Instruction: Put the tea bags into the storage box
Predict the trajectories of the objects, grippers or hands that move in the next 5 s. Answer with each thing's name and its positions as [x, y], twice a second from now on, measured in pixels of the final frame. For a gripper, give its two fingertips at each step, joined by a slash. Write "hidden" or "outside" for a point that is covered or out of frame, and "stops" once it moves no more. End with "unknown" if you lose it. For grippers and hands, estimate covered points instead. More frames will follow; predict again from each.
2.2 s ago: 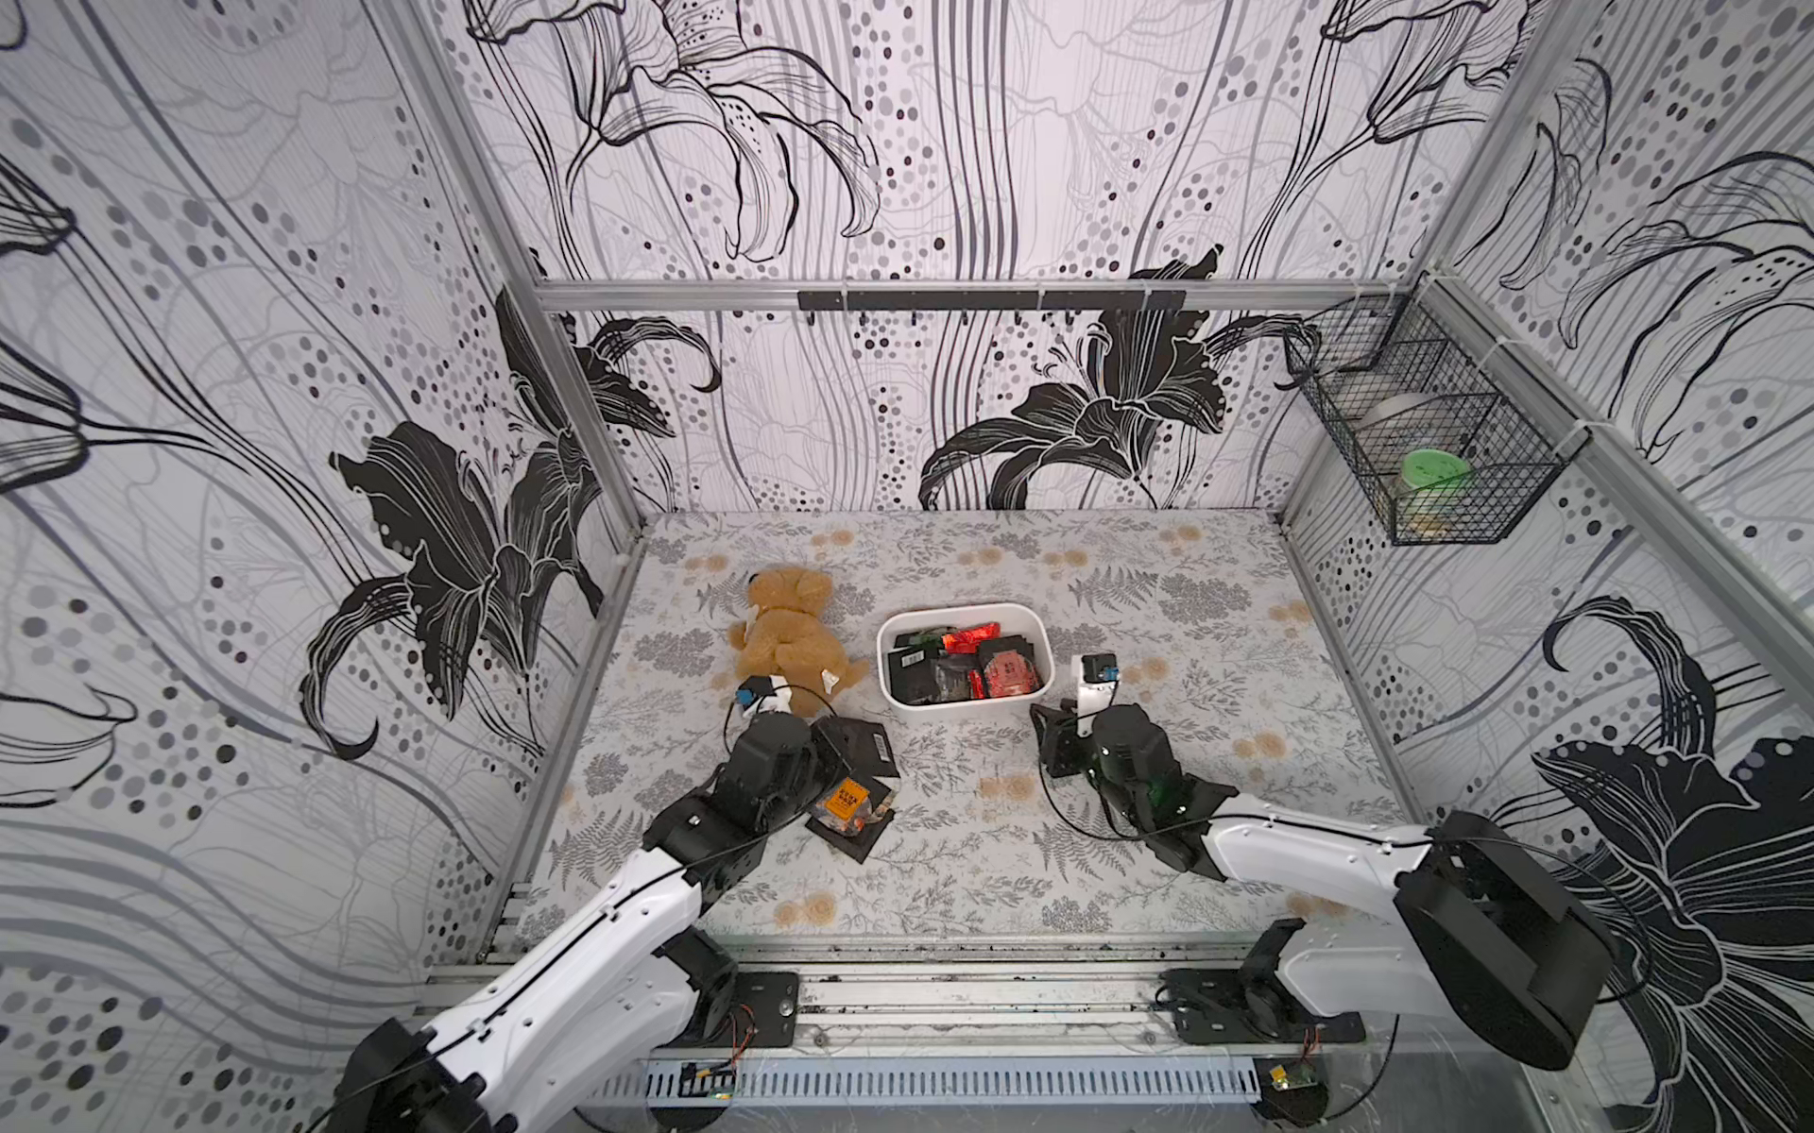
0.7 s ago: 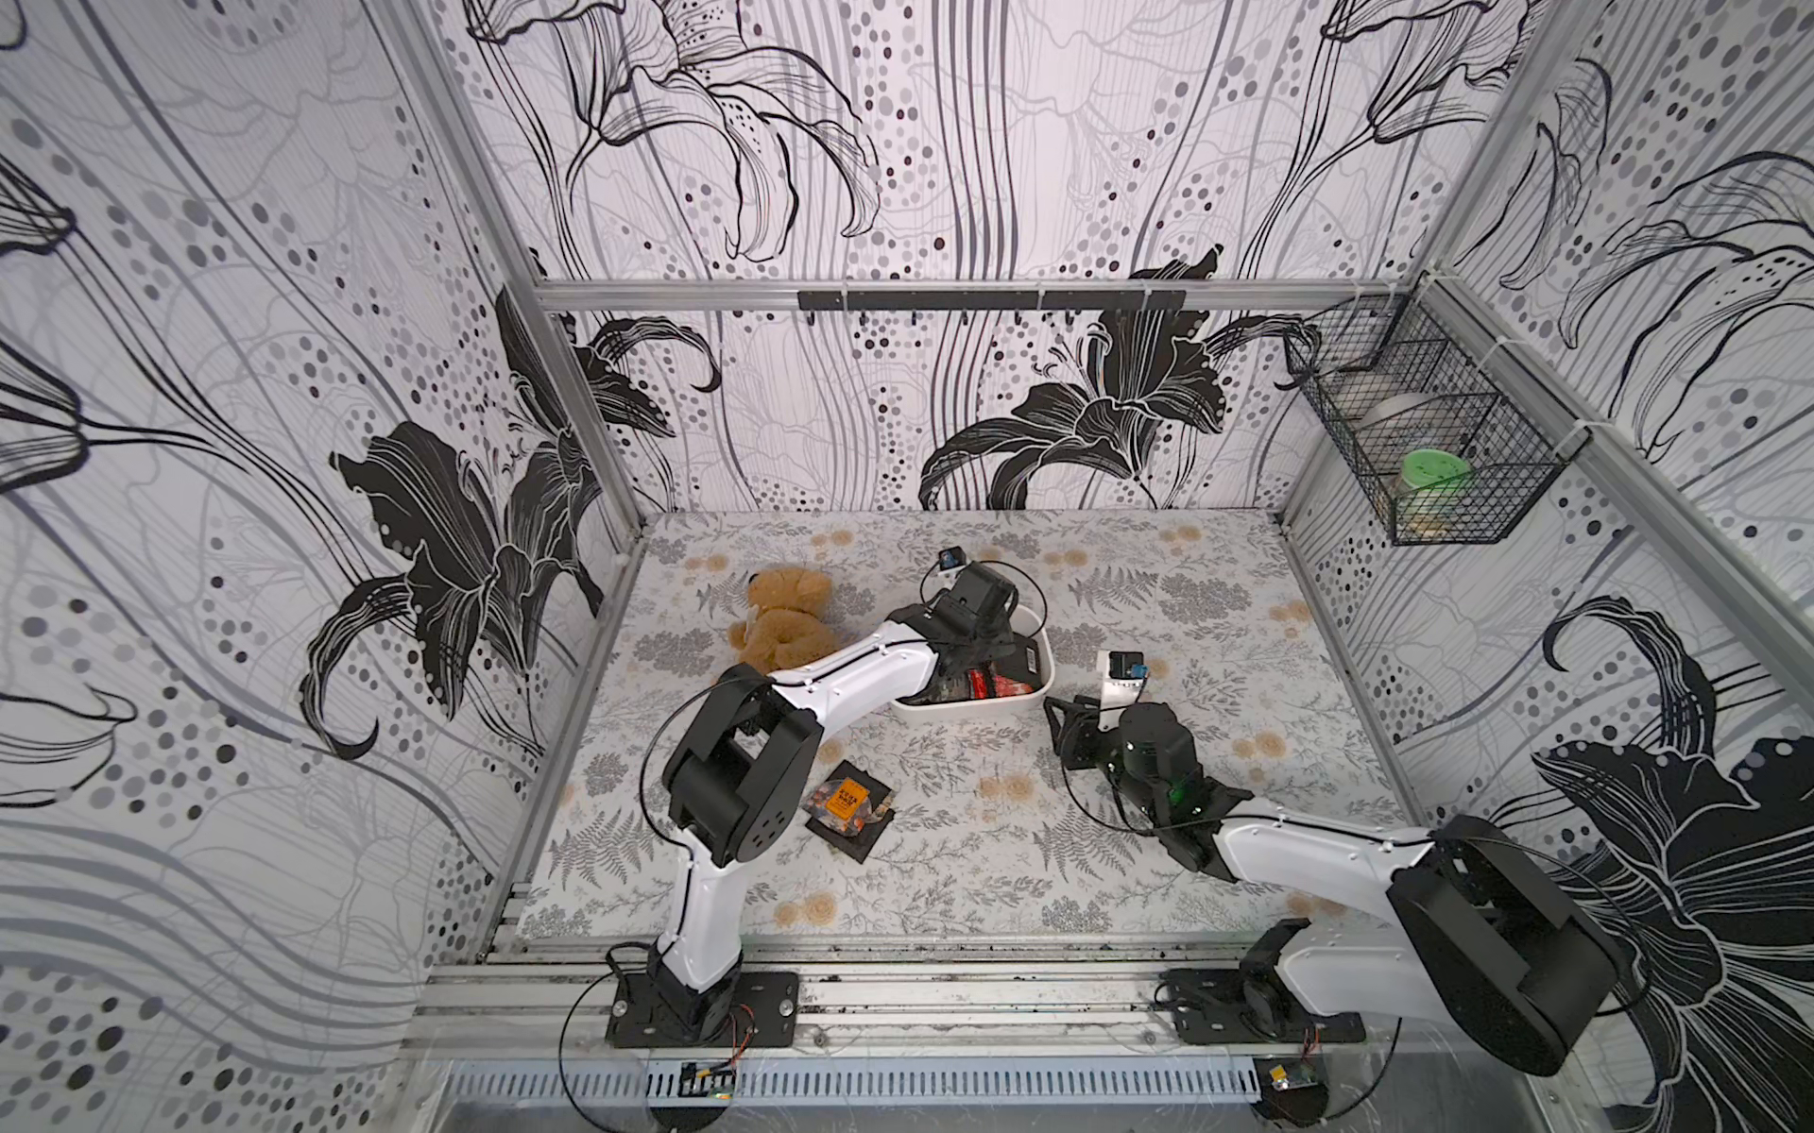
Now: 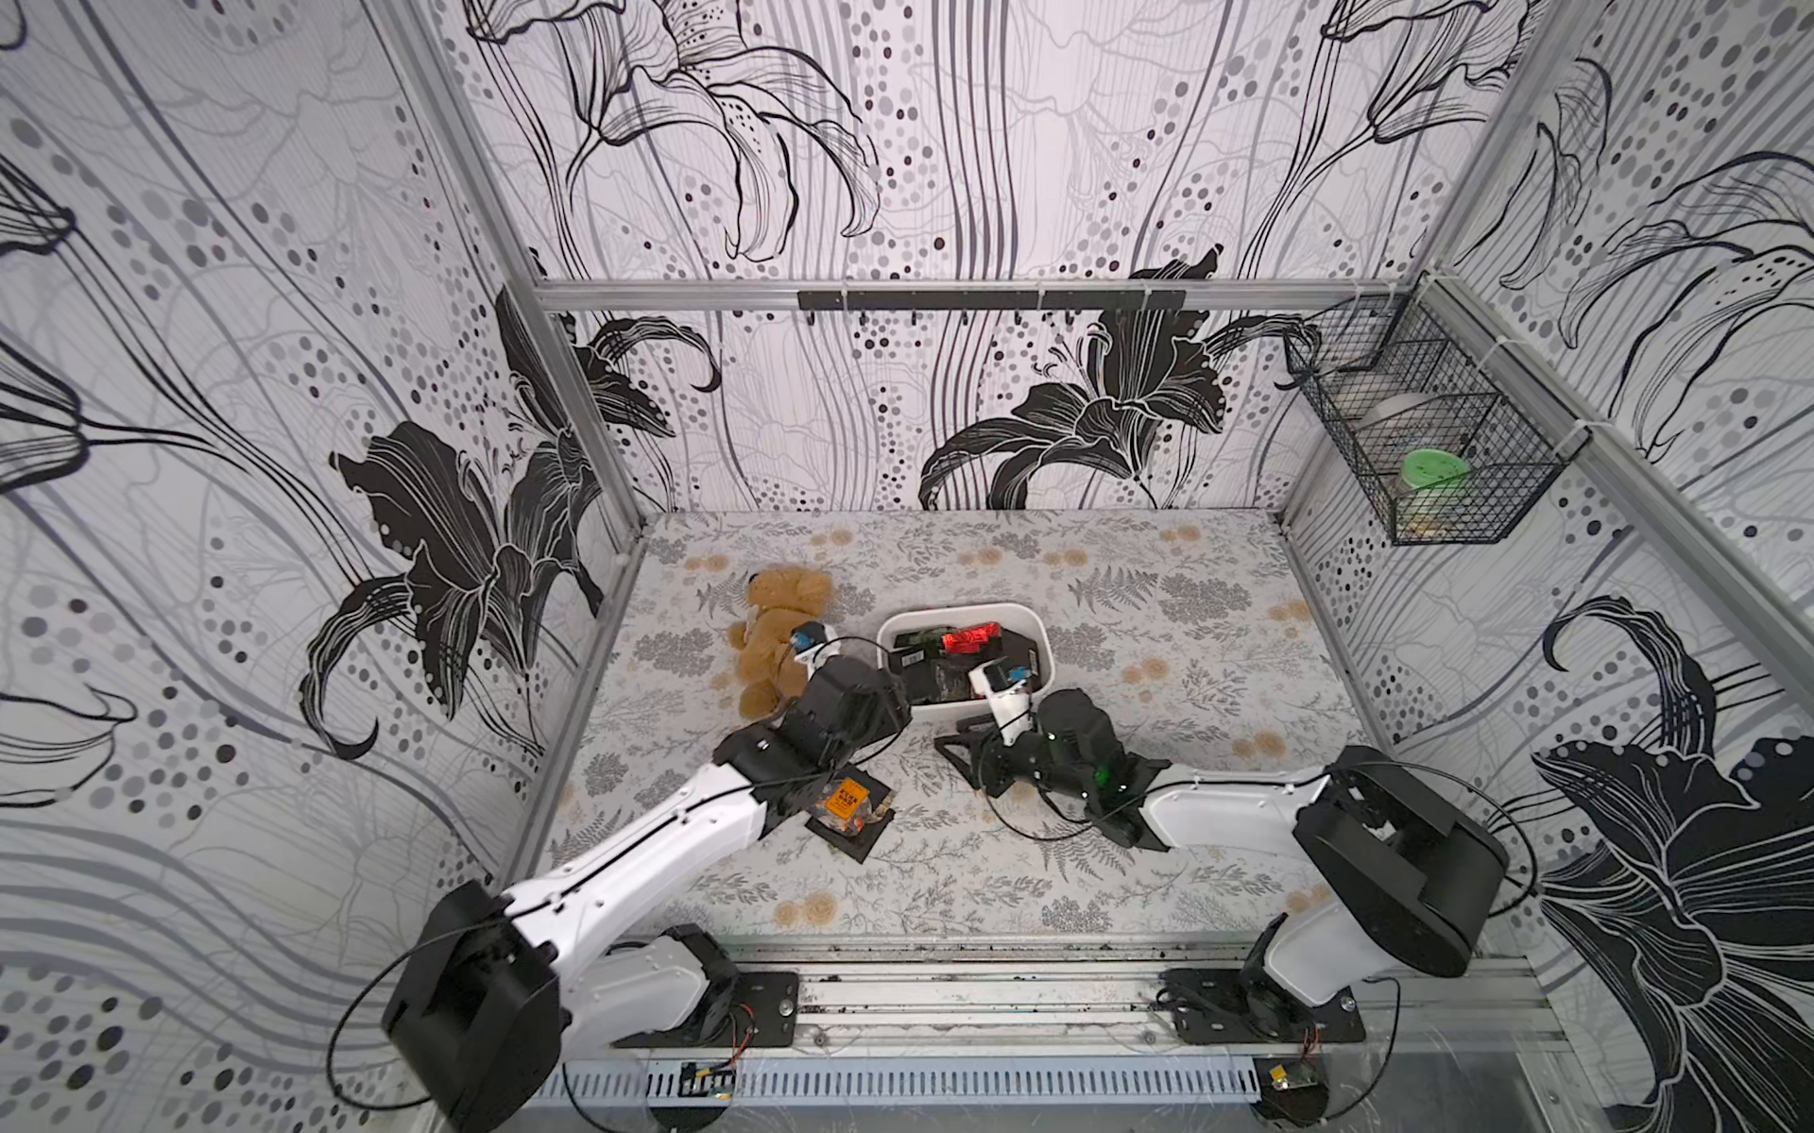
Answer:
orange-label tea bag: [848, 804] [848, 804] [849, 803] [852, 800] [855, 797] [857, 784] [853, 765] hidden hidden hidden [1017, 651]
robot's left gripper: [851, 705]/[898, 685] [776, 788]/[820, 753] [790, 796]/[824, 765] [818, 783]/[843, 759] [847, 789]/[860, 775] [860, 780]/[861, 779] [834, 737]/[835, 736] [947, 642]/[949, 641] [1013, 633]/[1014, 632] [992, 634]/[1000, 632] [924, 620]/[965, 608]
robot's right gripper: [935, 744]/[956, 727] [862, 788]/[872, 777] [873, 790]/[878, 785] [873, 789]/[878, 785] [874, 789]/[878, 786] [892, 787]/[895, 784] [986, 729]/[1002, 724] [1070, 701]/[1100, 706] [1070, 698]/[1099, 702] [1060, 704]/[1090, 708] [1029, 705]/[1056, 702]

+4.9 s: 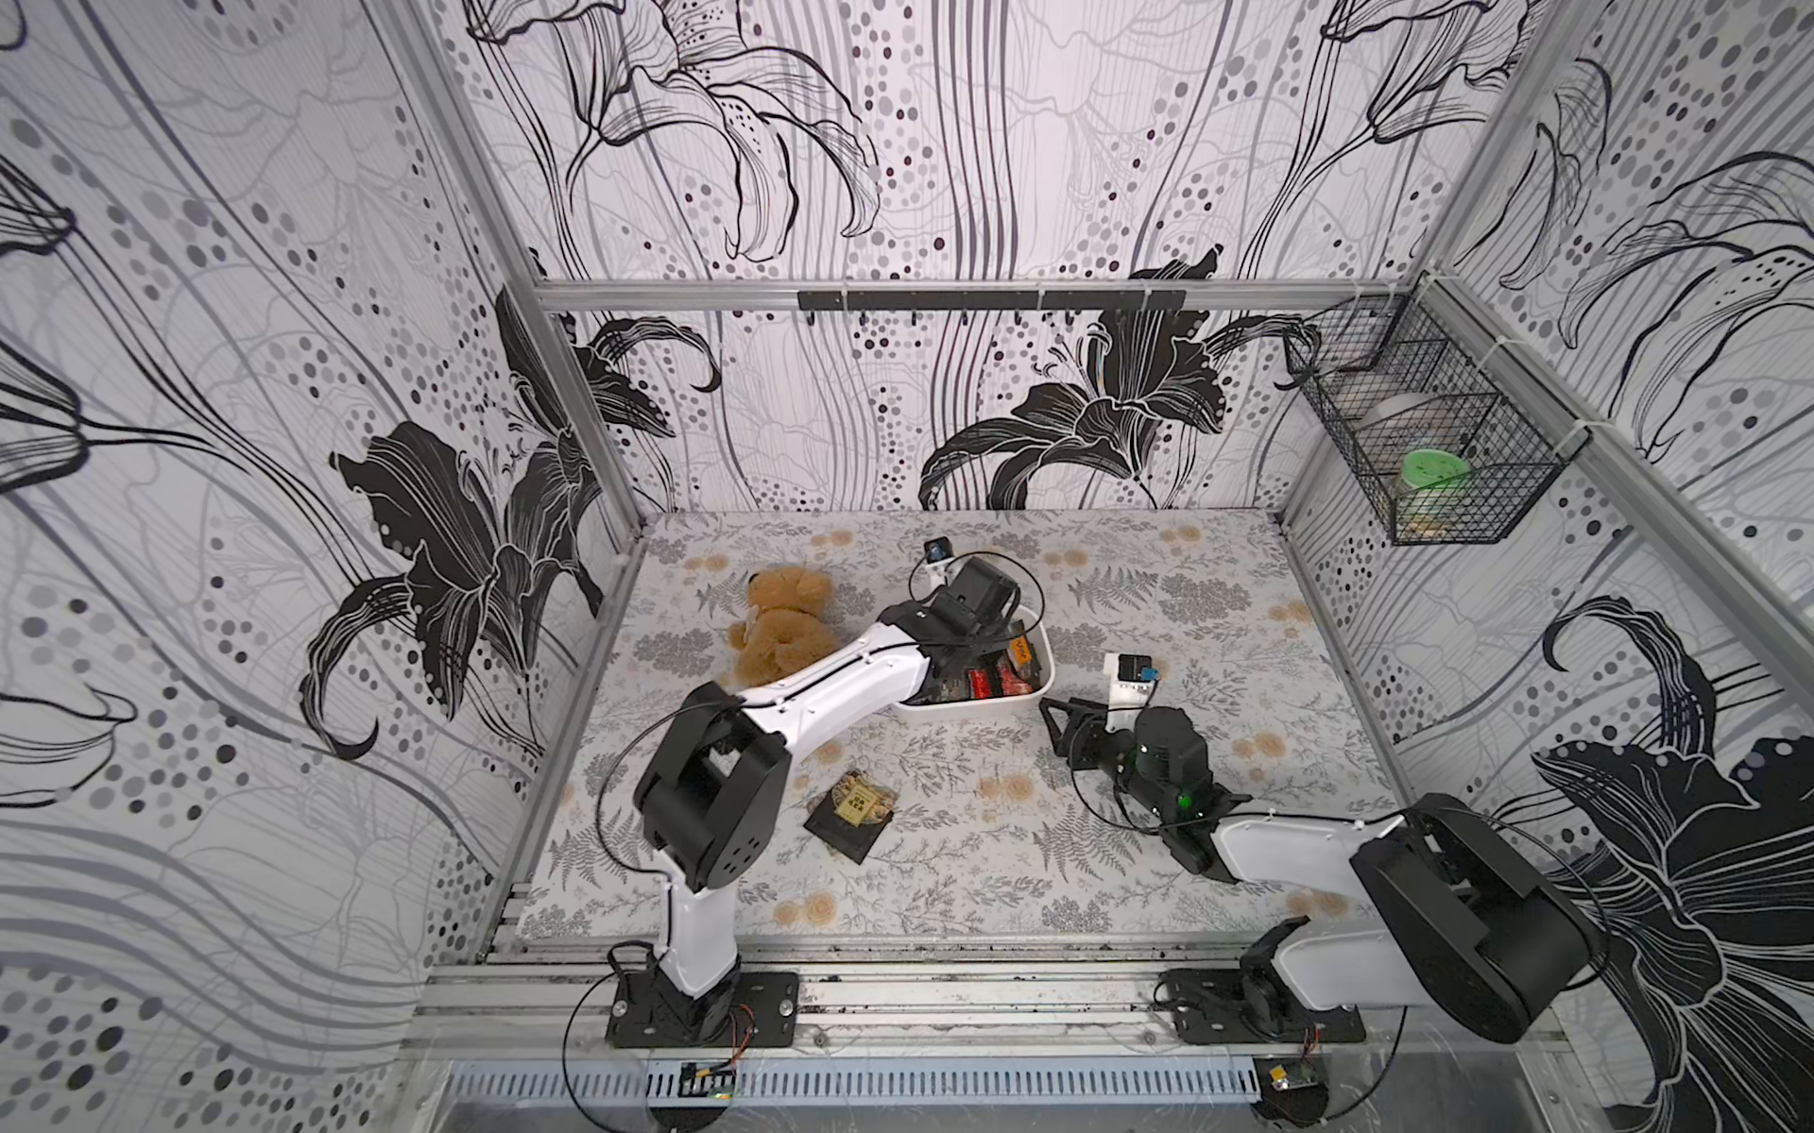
robot's left gripper: [946, 624]/[984, 614] [802, 733]/[853, 705] [810, 808]/[842, 781] [813, 809]/[844, 783] [808, 809]/[839, 781] [802, 816]/[834, 787] [803, 821]/[834, 791] [818, 822]/[844, 795] [816, 808]/[842, 782] [829, 804]/[848, 784] [849, 806]/[860, 795]
robot's right gripper: [1041, 703]/[1069, 703] [911, 746]/[929, 730] [894, 778]/[901, 772] [884, 789]/[891, 783] stops

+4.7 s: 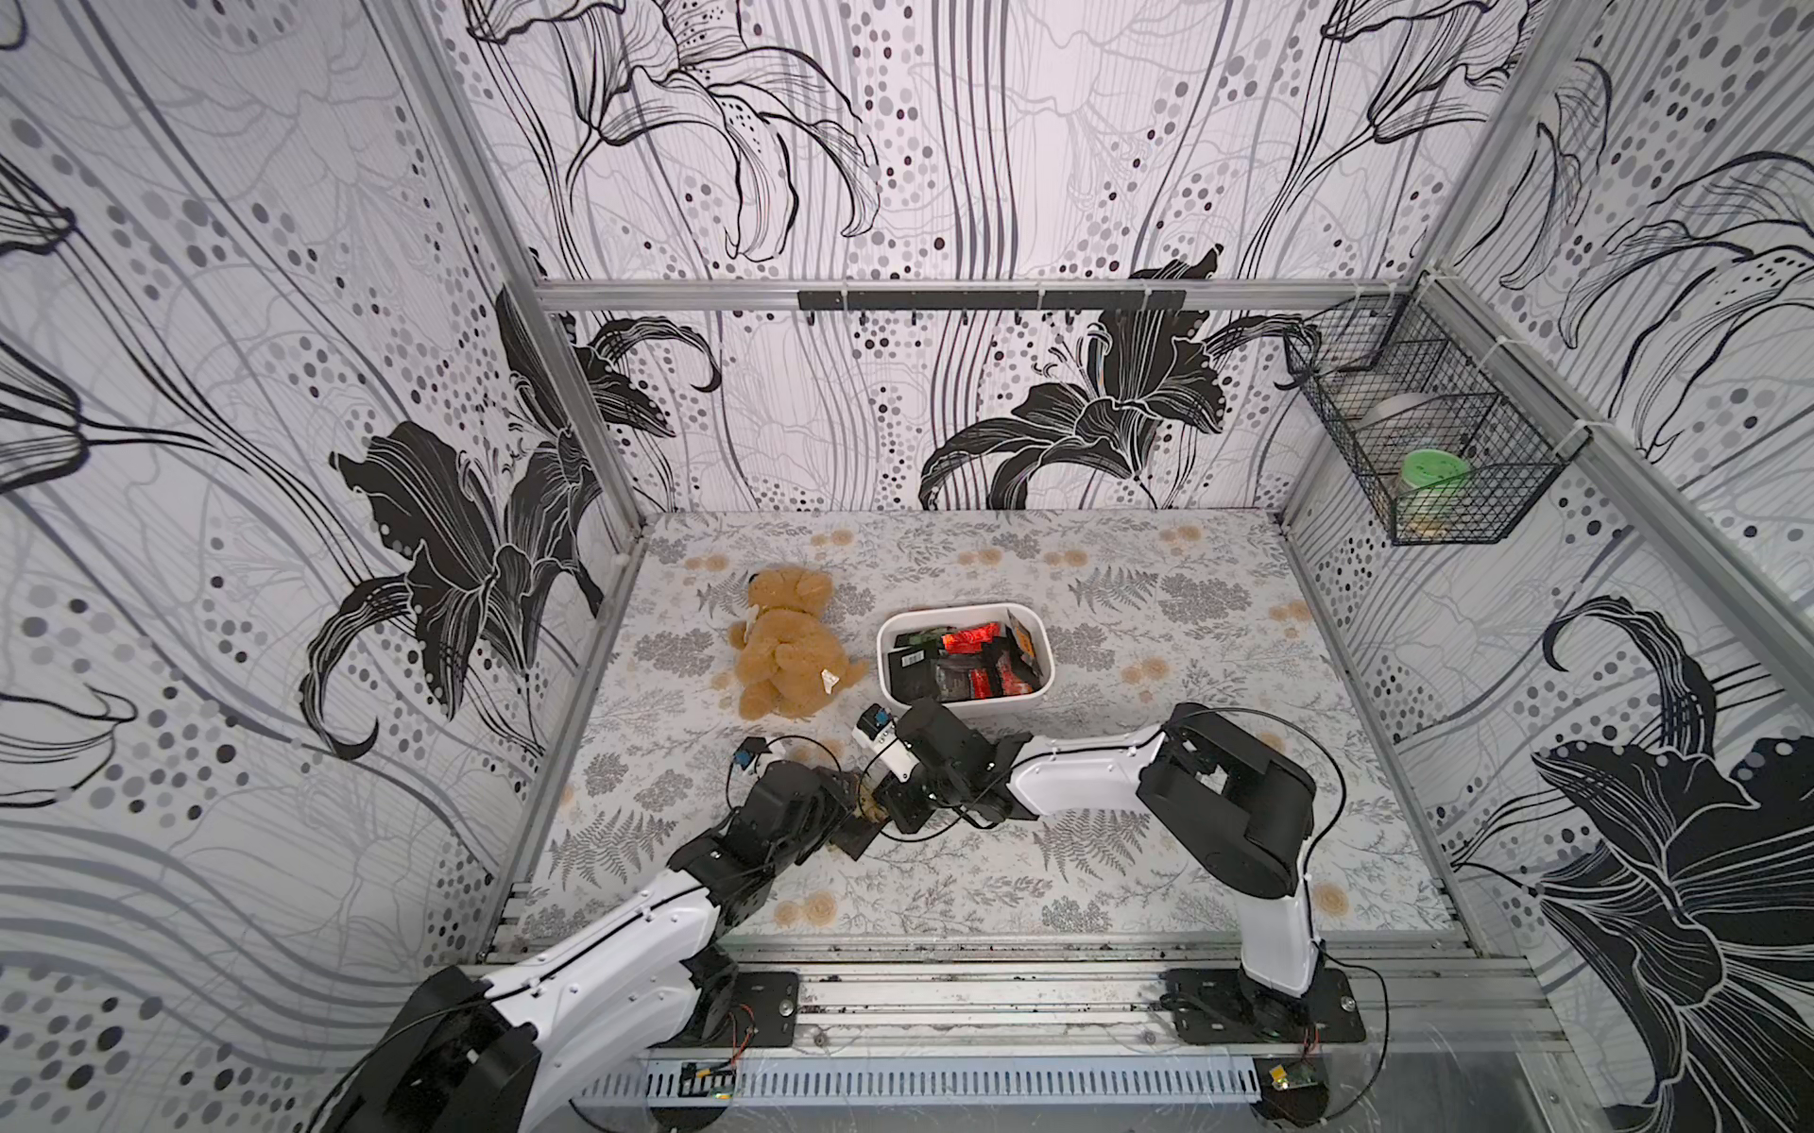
yellow-label tea bag: [862, 799] [863, 783] [859, 760] hidden hidden hidden hidden hidden [952, 674] stops
robot's left gripper: [837, 797]/[854, 780] [857, 801]/[860, 798] [851, 766]/[853, 764] [881, 678]/[884, 677] [952, 625]/[955, 624] [936, 642]/[944, 640] [916, 653]/[945, 646] [855, 668]/[902, 652] [776, 790]/[821, 758] [788, 821]/[821, 795] [804, 820]/[833, 795]
robot's right gripper: [877, 794]/[878, 793] [884, 793]/[885, 792] [954, 746]/[961, 743] [1020, 712]/[1052, 709] [1017, 703]/[1049, 700] [1009, 709]/[1041, 705] [1004, 712]/[1036, 706] [970, 725]/[998, 714] [875, 780]/[880, 776] [872, 805]/[874, 804] [869, 800]/[870, 799]

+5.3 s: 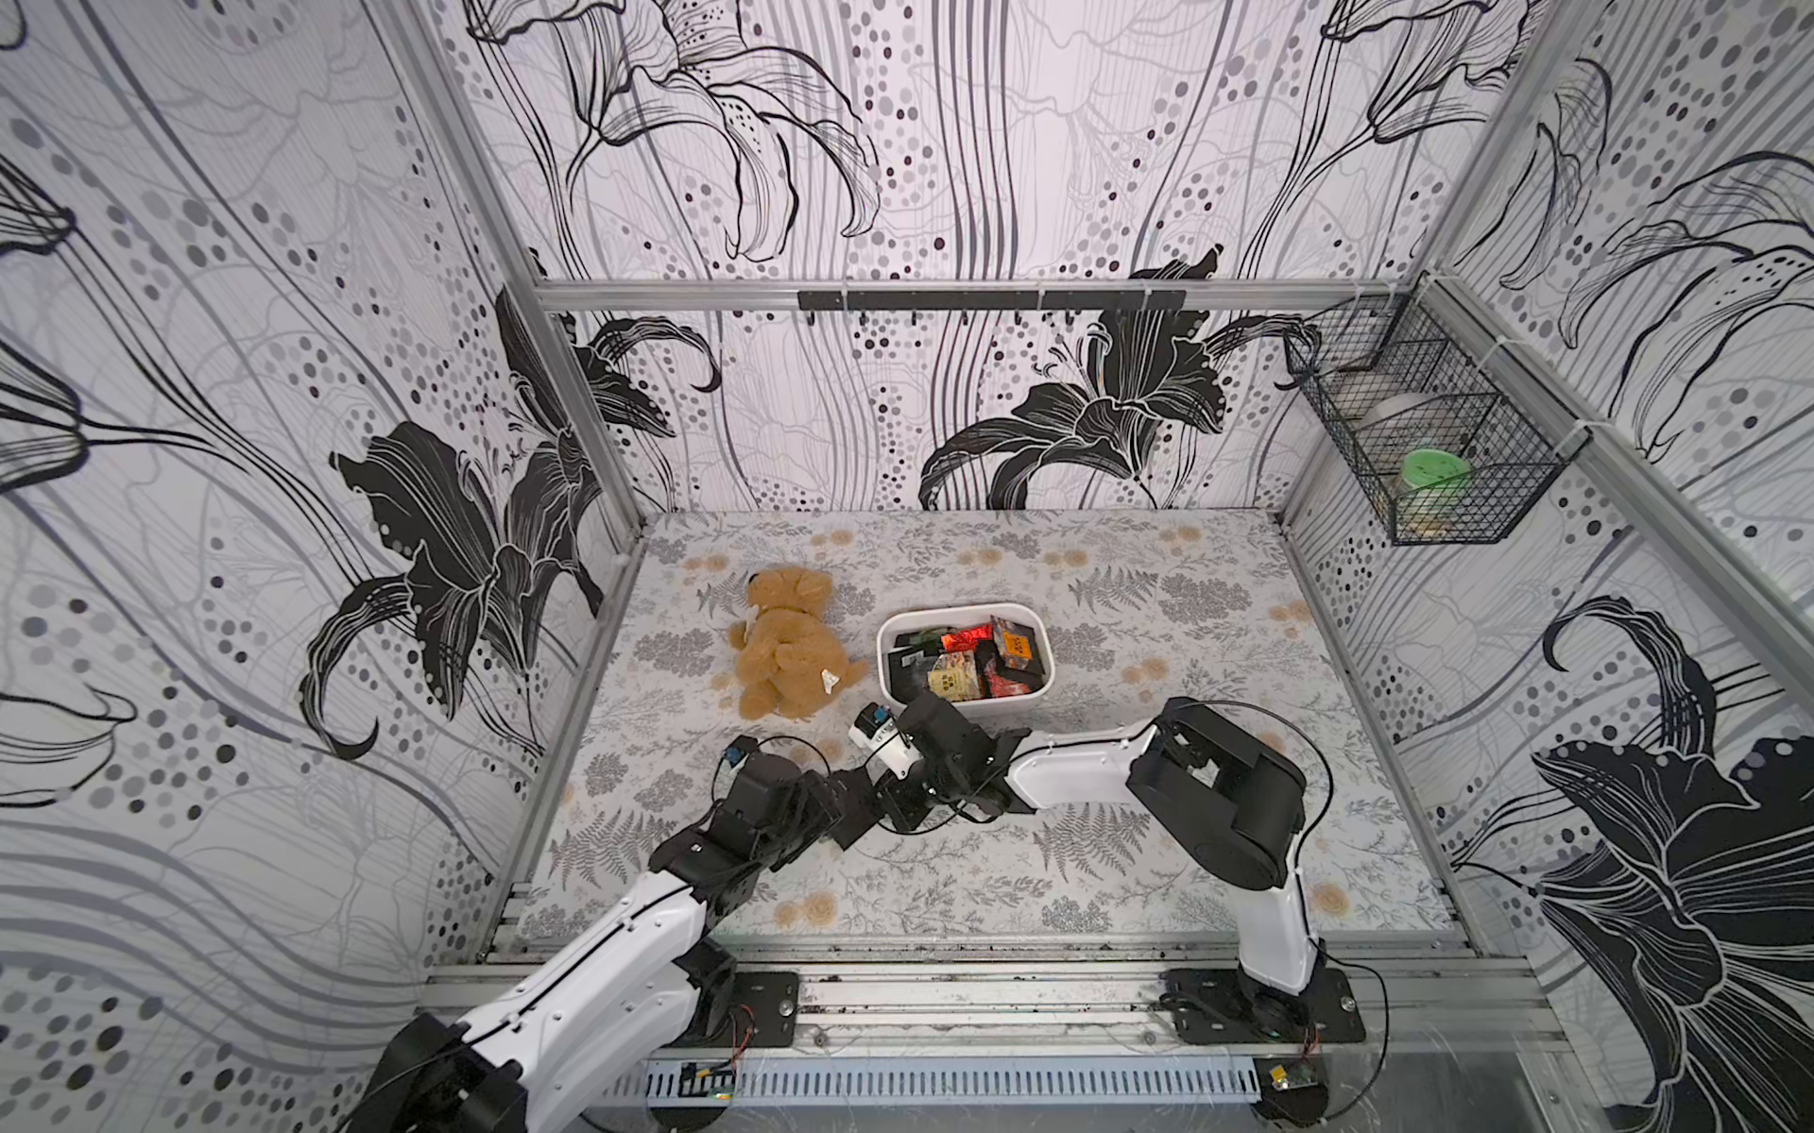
black tea bag: [848, 807] [848, 802] [846, 804] [840, 792] [844, 718] [933, 657] [959, 660] stops
robot's left gripper: [815, 812]/[842, 790] [831, 802]/[851, 786] [845, 807]/[853, 801] [835, 791]/[838, 789] [833, 711]/[836, 709] [941, 642]/[944, 641] [946, 641]/[953, 639] [884, 637]/[921, 624] [784, 745]/[830, 715] [765, 816]/[803, 780] [783, 817]/[815, 783]
robot's right gripper: [869, 800]/[870, 799] [869, 800]/[870, 799] [869, 800]/[870, 799] [925, 778]/[927, 776] [1021, 716]/[1048, 713] [1028, 703]/[1054, 702] [1018, 711]/[1043, 709] [1012, 715]/[1036, 712] [908, 742]/[928, 727] [858, 803]/[863, 796] [858, 793]/[860, 792]

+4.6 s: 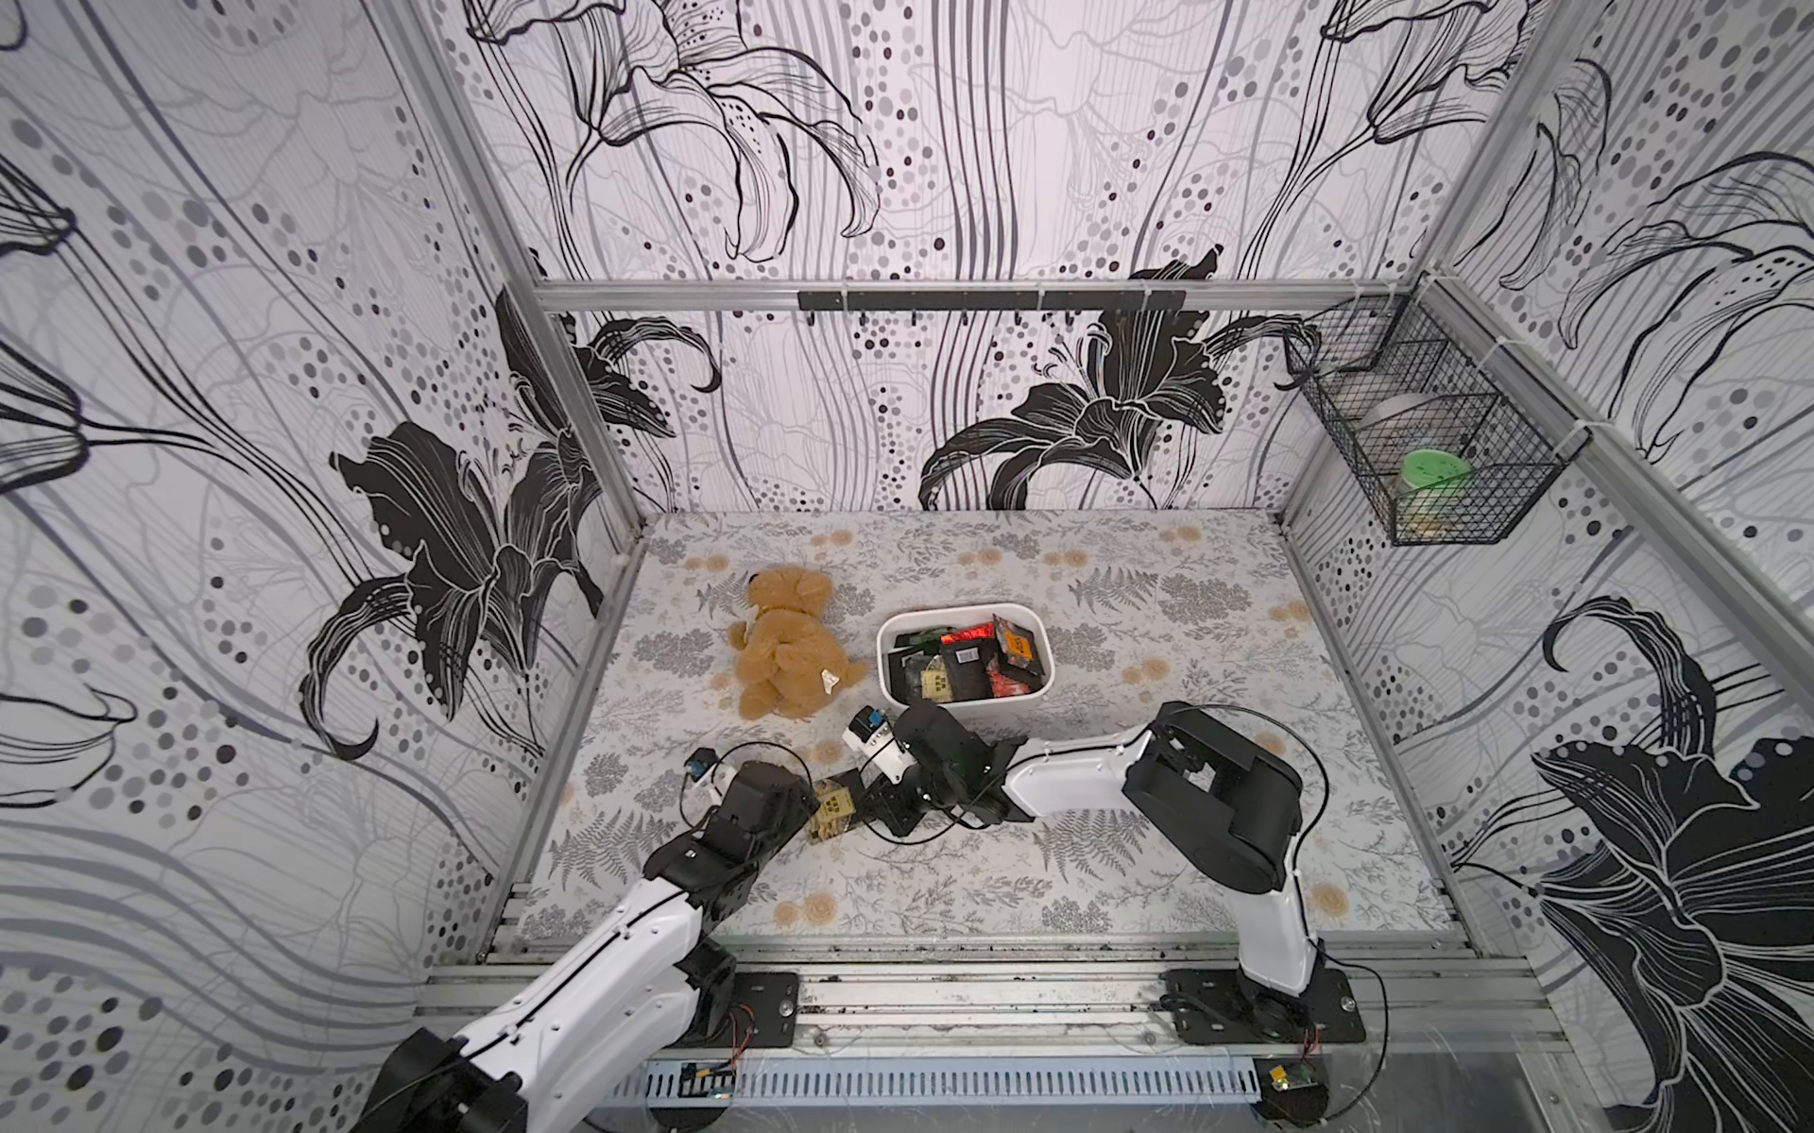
yellow-label tea bag: [833, 804] [833, 803] [833, 802] [833, 802] [833, 802] [834, 802] [836, 794] [842, 751] [908, 644] [955, 637] [947, 656]
robot's left gripper: [766, 820]/[804, 783] [785, 816]/[816, 783] [797, 813]/[820, 787] [813, 810]/[832, 787] [813, 819]/[833, 797] [825, 818]/[841, 800] [840, 815]/[842, 813] [832, 777]/[834, 775] [910, 641]/[914, 640] [943, 639]/[946, 638] [939, 654]/[942, 653]
robot's right gripper: [859, 803]/[863, 798] [859, 792]/[860, 791] [859, 792]/[860, 791] [859, 791]/[860, 791] [859, 791]/[860, 790] [859, 791]/[860, 790] [875, 794]/[875, 793] [1044, 697]/[1068, 695] [1082, 693]/[1114, 698] stops

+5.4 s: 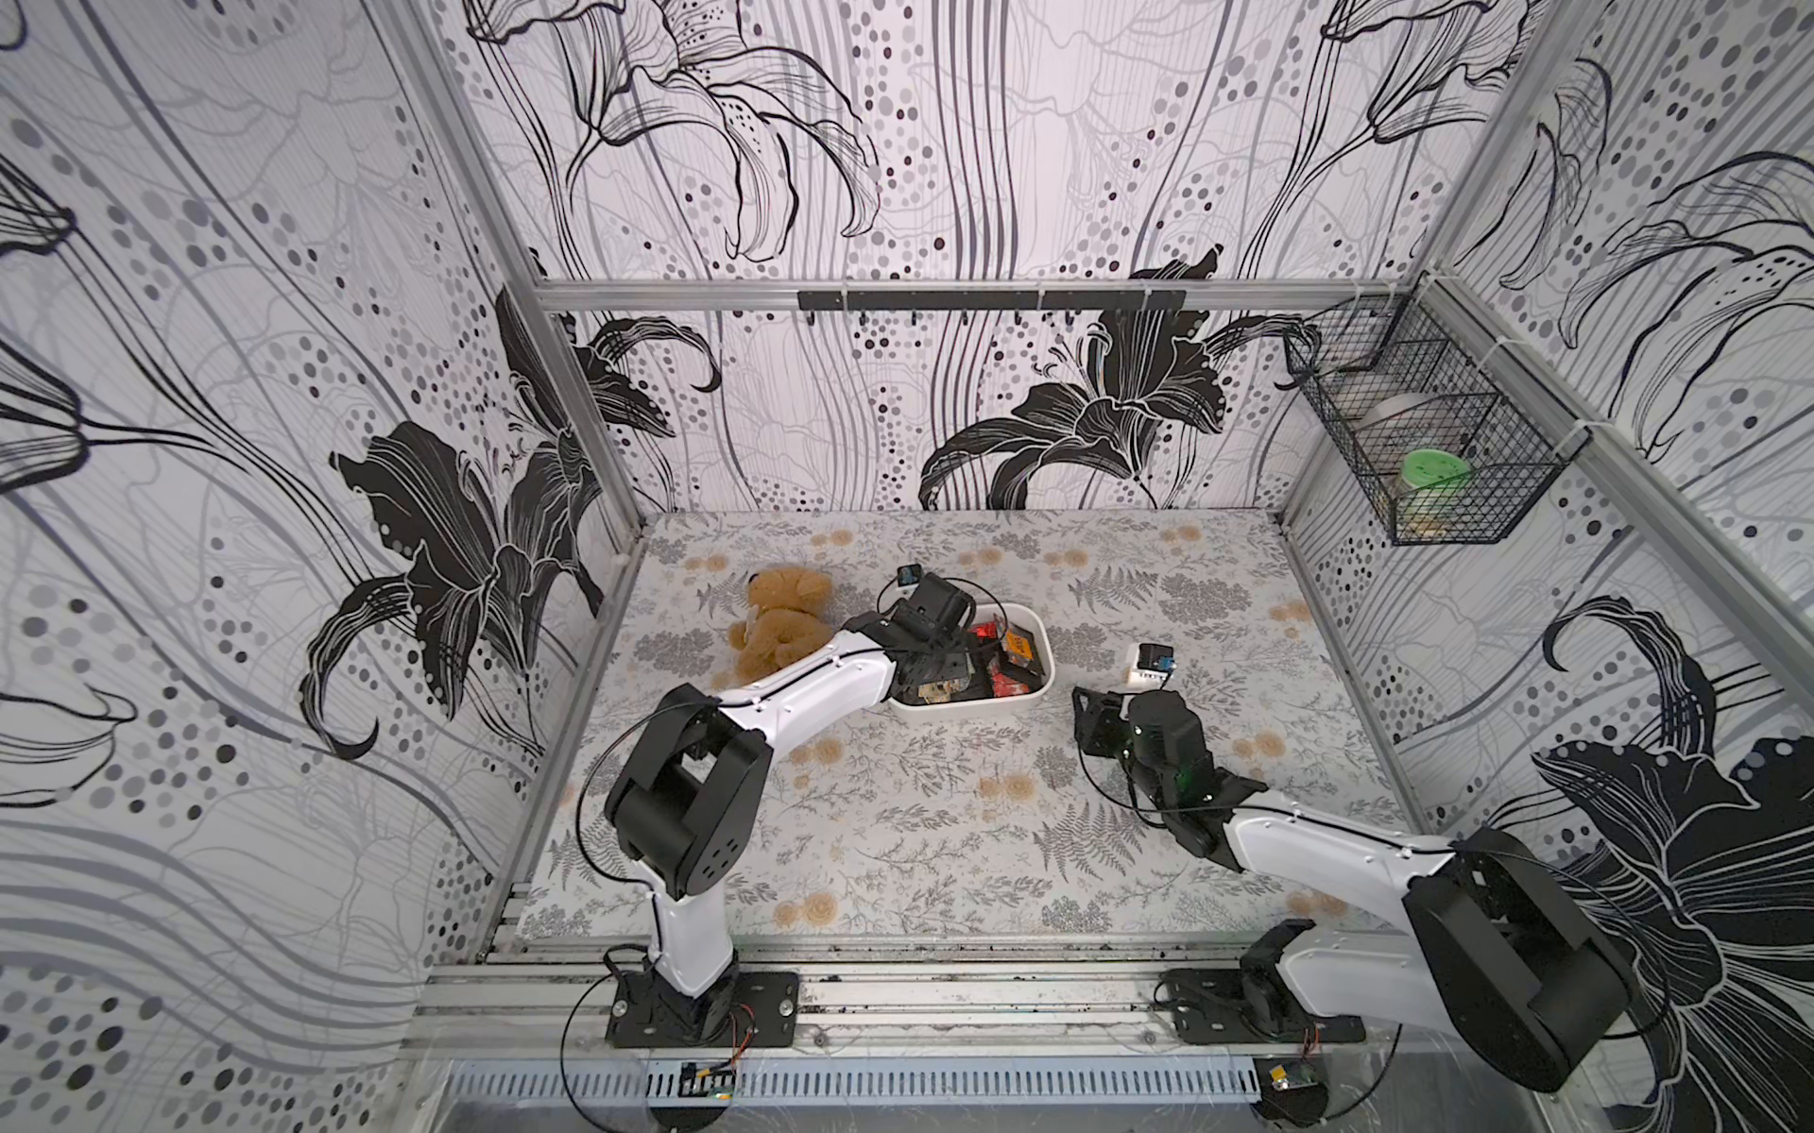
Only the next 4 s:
robot's left gripper: [912, 656]/[947, 650] [824, 626]/[894, 605] [730, 640]/[801, 611] [707, 690]/[783, 670] [691, 697]/[766, 676] [696, 686]/[767, 667] [688, 673]/[758, 654] stops
robot's right gripper: [1075, 692]/[1107, 697] [1073, 692]/[1105, 696] [1097, 656]/[1163, 658] [1134, 647]/[1211, 643] [1191, 671]/[1267, 677] [1171, 682]/[1242, 682] stops

